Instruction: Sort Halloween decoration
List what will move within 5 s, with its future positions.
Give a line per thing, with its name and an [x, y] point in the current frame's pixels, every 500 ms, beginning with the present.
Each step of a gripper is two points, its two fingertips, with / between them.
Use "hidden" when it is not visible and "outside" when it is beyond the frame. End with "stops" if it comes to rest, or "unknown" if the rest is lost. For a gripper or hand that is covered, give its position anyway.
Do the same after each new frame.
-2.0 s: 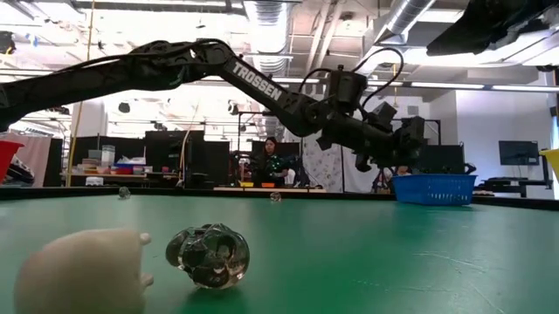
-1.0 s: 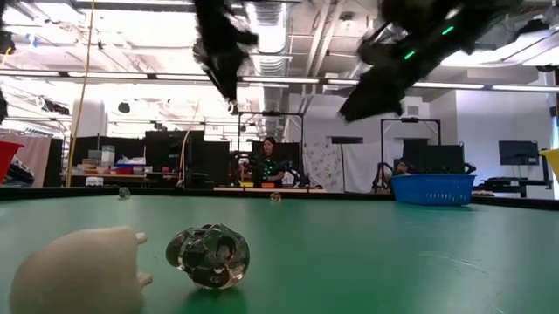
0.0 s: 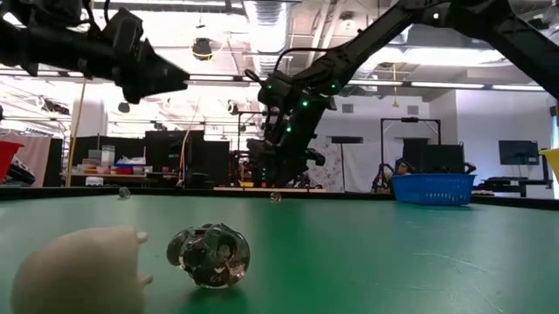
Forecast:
white ghost toy: [82, 276] [82, 276] [82, 276] [82, 276] [82, 276] [82, 276] [56, 267] hidden hidden hidden hidden
clear plastic skull: [275, 197] [246, 197] [234, 197] [231, 197] [231, 197] [231, 197] hidden hidden hidden [231, 197] [231, 197]
robot's left gripper: [188, 88]/[190, 80] [188, 89]/[190, 82] [188, 90]/[190, 82] [188, 90]/[190, 82] [187, 96]/[188, 90] [185, 97]/[182, 87] [185, 96]/[180, 86] [184, 99]/[179, 90] stops
robot's right gripper: [267, 187]/[278, 187] [274, 194]/[284, 195] [269, 181]/[279, 182] [268, 181]/[276, 183] [297, 125]/[296, 137] [329, 18]/[284, 52] [170, 251]/[135, 220] [215, 304]/[182, 271] outside/[215, 293] [367, 126]/[333, 140] outside

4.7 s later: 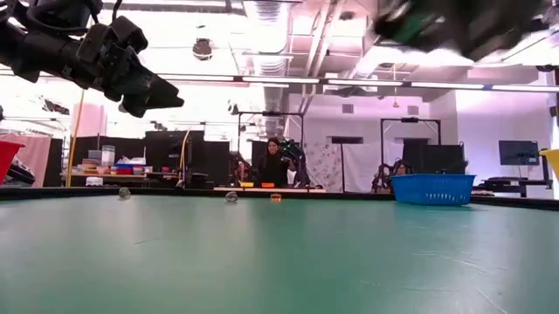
robot's left gripper: [183, 100]/[178, 91] [183, 101]/[178, 92] [183, 101]/[178, 92] [181, 103]/[175, 93] [180, 102]/[173, 93] [180, 103]/[172, 94] [179, 103]/[172, 94] [179, 104]/[171, 95] [178, 107]/[170, 98] [179, 109]/[172, 101] [185, 127]/[185, 122]
robot's right gripper: [514, 40]/[470, 72] outside outside outside/[163, 25] outside outside outside [350, 62]/[345, 64] [409, 113]/[411, 111] [420, 163]/[428, 161] [399, 121]/[406, 126]

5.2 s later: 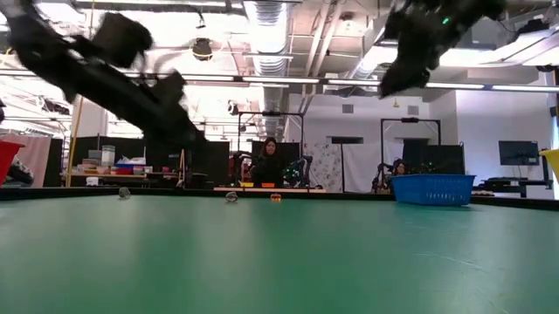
robot's left gripper: [204, 145]/[209, 142] [239, 183]/[247, 183] [229, 214]/[237, 217] [224, 217]/[229, 218] [382, 108]/[387, 101] outside outside [345, 120]/[360, 130] [147, 153]/[172, 152] [118, 167]/[144, 169] [115, 187]/[142, 189]
robot's right gripper: [380, 90]/[382, 100] [385, 80]/[380, 89] [388, 86]/[383, 93] [388, 85]/[383, 92] [392, 67]/[387, 75] [417, 56]/[412, 69] [430, 45]/[421, 60] [438, 57]/[428, 70] [439, 66]/[429, 78] [442, 78]/[429, 89] [433, 79]/[420, 89]

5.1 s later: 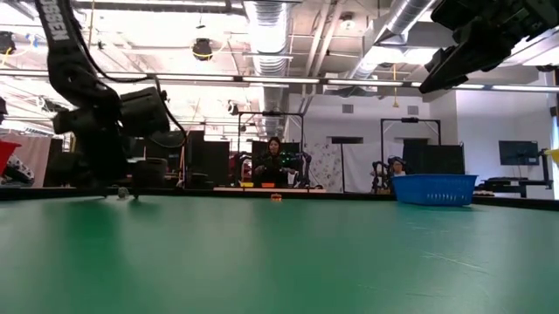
robot's left gripper: [113, 192]/[140, 194] [116, 204]/[131, 205] [164, 191]/[169, 191] [401, 64]/[406, 56] outside outside [354, 150]/[373, 161] [281, 184]/[299, 182] [284, 183]/[302, 179] [268, 178]/[286, 174] [267, 170]/[284, 165]
robot's right gripper: [433, 79]/[420, 89] [433, 79]/[420, 89] [446, 77]/[431, 88] [447, 65]/[432, 78] [449, 68]/[437, 83] [449, 68]/[437, 83] [449, 78]/[435, 88] [450, 82]/[436, 90] [449, 80]/[436, 90] [448, 79]/[435, 89] [440, 69]/[427, 79]

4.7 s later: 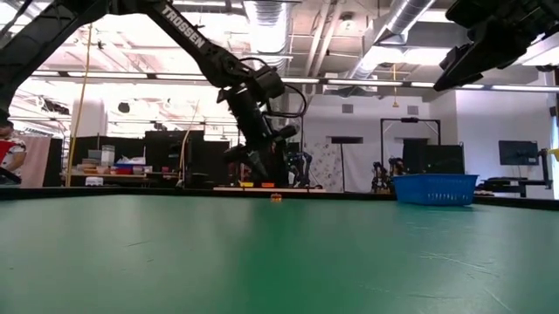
small orange pumpkin decoration: [276, 198] [279, 198] [281, 198] [281, 198] [280, 198] [280, 198] [281, 198] [282, 198] [275, 180] hidden hidden
robot's left gripper: [271, 178]/[289, 171] [266, 185]/[284, 182] [269, 197]/[287, 195] [271, 197]/[289, 194] [275, 196]/[287, 195] [277, 196]/[288, 195] [278, 198]/[290, 196] [280, 198]/[287, 197] [280, 187]/[286, 185] [243, 124]/[247, 124] outside
robot's right gripper: [448, 78]/[435, 88] [439, 68]/[426, 79] [445, 81]/[431, 91] [447, 83]/[433, 93] [447, 84]/[434, 93] [447, 84]/[434, 94] [447, 84]/[434, 94] [447, 83]/[434, 94] [447, 84]/[434, 94] [448, 82]/[435, 94] [435, 43]/[418, 60]

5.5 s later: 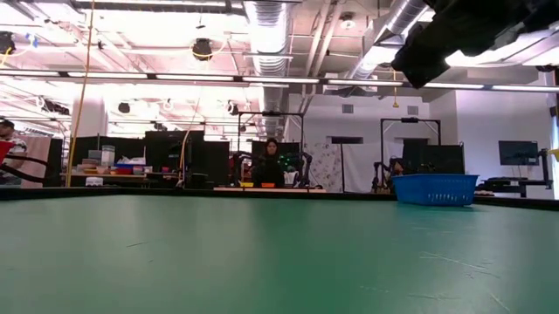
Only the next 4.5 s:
robot's left gripper: outside outside [231, 70]/[235, 72] [224, 47]/[224, 39] [170, 75]/[168, 69] [154, 72]/[152, 67] [148, 91]/[147, 87] stops
robot's right gripper: [416, 43]/[394, 65] [414, 33]/[391, 57] [448, 10]/[423, 24] [428, 68]/[426, 69] [428, 101]/[428, 101] [434, 90]/[434, 90] [432, 93]/[431, 94] stops

